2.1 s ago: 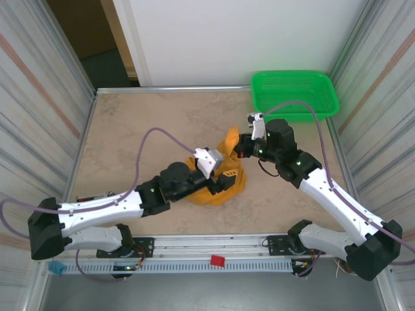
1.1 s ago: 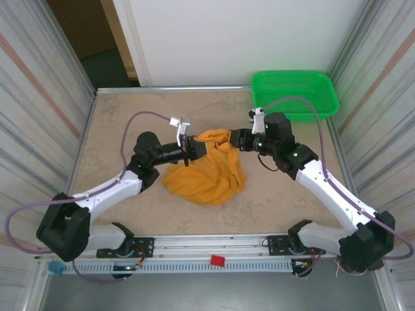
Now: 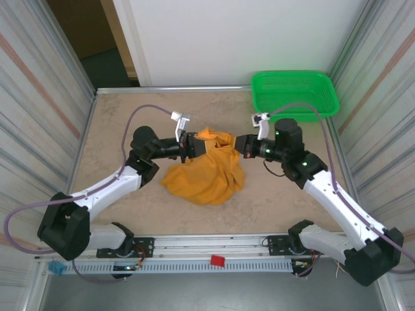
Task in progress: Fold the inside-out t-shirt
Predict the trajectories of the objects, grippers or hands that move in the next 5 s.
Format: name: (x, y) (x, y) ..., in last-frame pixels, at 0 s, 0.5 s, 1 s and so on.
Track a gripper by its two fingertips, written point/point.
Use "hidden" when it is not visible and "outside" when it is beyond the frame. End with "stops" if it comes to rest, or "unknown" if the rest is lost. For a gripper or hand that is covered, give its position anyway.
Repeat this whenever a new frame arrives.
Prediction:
orange t-shirt: (208, 170) (215, 166) (216, 165) (215, 166) (215, 166) (215, 166) (215, 166) (215, 166) (218, 165) (223, 165) (228, 171)
robot's left gripper: (214, 143)/(214, 144) (208, 141)/(211, 146) (210, 132)/(218, 140) (210, 136)/(218, 140) (216, 142)/(220, 143) (215, 127)/(215, 127) (216, 126)/(216, 126) (213, 124)/(213, 124) (209, 127)/(209, 127) (195, 122)/(202, 123) (170, 138)/(180, 136)
robot's right gripper: (232, 140)/(232, 140) (251, 127)/(251, 127) (241, 132)/(241, 132) (241, 132)/(241, 132) (241, 132)/(241, 132) (247, 137)/(247, 137) (239, 133)/(247, 131) (228, 147)/(228, 147) (251, 137)/(251, 137) (289, 130)/(289, 130) (250, 151)/(267, 152)

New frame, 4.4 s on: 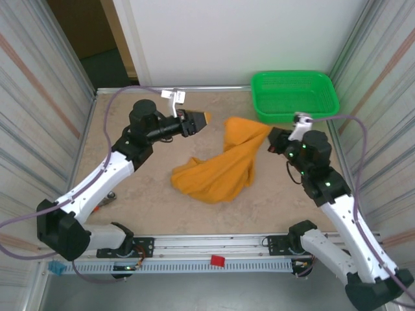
orange t-shirt: (222, 163) (227, 170) (233, 177) (219, 178) (193, 175) (197, 182) (200, 184) (193, 171) (186, 155) (181, 155) (176, 160)
robot's left gripper: (204, 114)/(210, 116) (176, 139)/(185, 137) (147, 134)/(157, 129) (141, 133)/(150, 127) (142, 134)/(151, 128) (149, 139)/(158, 134) (179, 164)/(192, 164) (190, 134)/(190, 134) (175, 117)/(176, 117) (162, 148)/(176, 147) (177, 166)/(191, 170)
robot's right gripper: (271, 127)/(271, 127) (277, 148)/(291, 154) (193, 170)/(207, 160) (183, 158)/(183, 158) (220, 143)/(220, 143) (226, 159)/(237, 158) (216, 168)/(216, 168) (233, 143)/(233, 143) (252, 121)/(253, 121) (214, 161)/(227, 159) (196, 163)/(208, 162)

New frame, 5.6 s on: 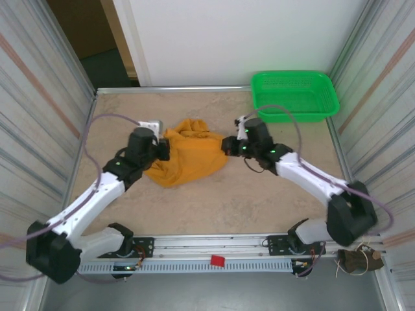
orange t-shirt: (186, 154) (206, 160) (200, 166) (200, 166) (200, 166) (202, 163) stops
robot's left gripper: (167, 142)/(167, 142) (157, 158)/(157, 158) (135, 175)/(143, 170) (188, 152)/(201, 154) (210, 165)/(210, 165) (207, 130)/(207, 130) (210, 136)/(211, 136) (199, 132)/(199, 132) (184, 134)/(192, 134) (196, 144)/(207, 147) (214, 140)/(214, 140)
robot's right gripper: (221, 144)/(221, 144) (245, 174)/(255, 175) (239, 164)/(253, 166) (228, 171)/(242, 171) (227, 177)/(240, 178) (231, 175)/(242, 175) (220, 151)/(235, 149) (221, 147)/(221, 147) (218, 144)/(218, 144) (218, 144)/(218, 144) (226, 144)/(226, 144)

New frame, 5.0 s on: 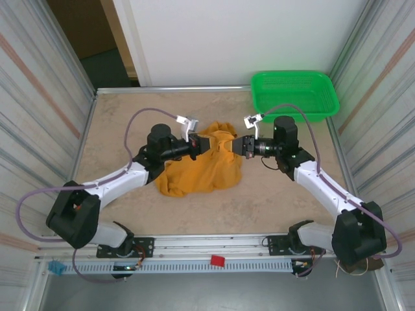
robot's left gripper: (214, 140)/(214, 140) (206, 145)/(212, 143) (216, 157)/(222, 150) (222, 150)/(222, 149) (208, 139)/(208, 139) (213, 145)/(213, 145) (203, 144)/(205, 145) (202, 148)/(209, 154) (219, 150)/(229, 160) (219, 145)/(219, 145) (213, 128)/(213, 128)
robot's right gripper: (225, 144)/(225, 144) (231, 141)/(231, 141) (228, 142)/(228, 142) (230, 142)/(231, 142) (237, 147)/(245, 148) (219, 146)/(228, 143) (232, 142)/(232, 142) (229, 141)/(229, 141) (229, 140)/(229, 140) (228, 142)/(228, 142) (230, 139)/(239, 139)

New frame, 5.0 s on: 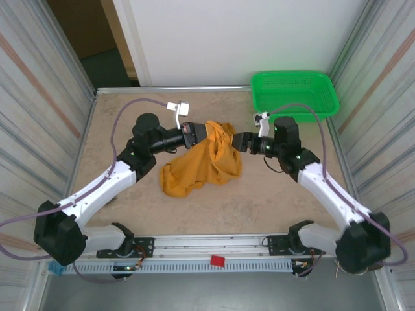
robot's left gripper: (213, 128)/(213, 128) (212, 127)/(212, 127) (196, 128)/(196, 128) (193, 133)/(200, 133) (202, 141)/(212, 148) (206, 139)/(215, 148) (206, 135)/(206, 135) (198, 128)/(198, 128) (198, 127)/(198, 127) (191, 127)/(191, 127) (192, 125)/(192, 125)
robot's right gripper: (230, 139)/(239, 139) (218, 150)/(223, 149) (235, 141)/(235, 141) (232, 138)/(232, 138) (231, 139)/(231, 139) (231, 139)/(231, 138) (235, 142)/(235, 142) (235, 143)/(243, 143) (229, 143)/(237, 141) (237, 134)/(237, 134) (236, 141)/(244, 141)

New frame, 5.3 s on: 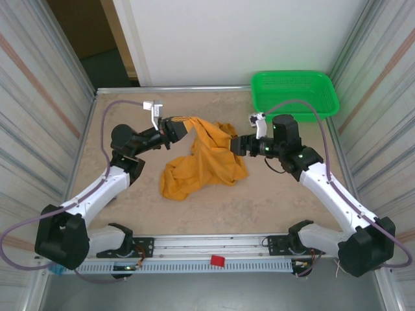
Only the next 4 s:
robot's left gripper: (193, 122)/(193, 122) (195, 123)/(195, 123) (188, 130)/(188, 130) (181, 131)/(187, 134) (204, 139)/(209, 138) (209, 139)/(213, 136) (214, 140)/(216, 139) (213, 119)/(213, 119) (204, 102)/(204, 102)
robot's right gripper: (228, 142)/(238, 140) (217, 139)/(219, 137) (219, 135)/(219, 135) (220, 136)/(220, 136) (220, 135)/(220, 135) (221, 136)/(221, 136) (221, 135)/(221, 135) (222, 144)/(226, 143) (228, 152)/(238, 152)

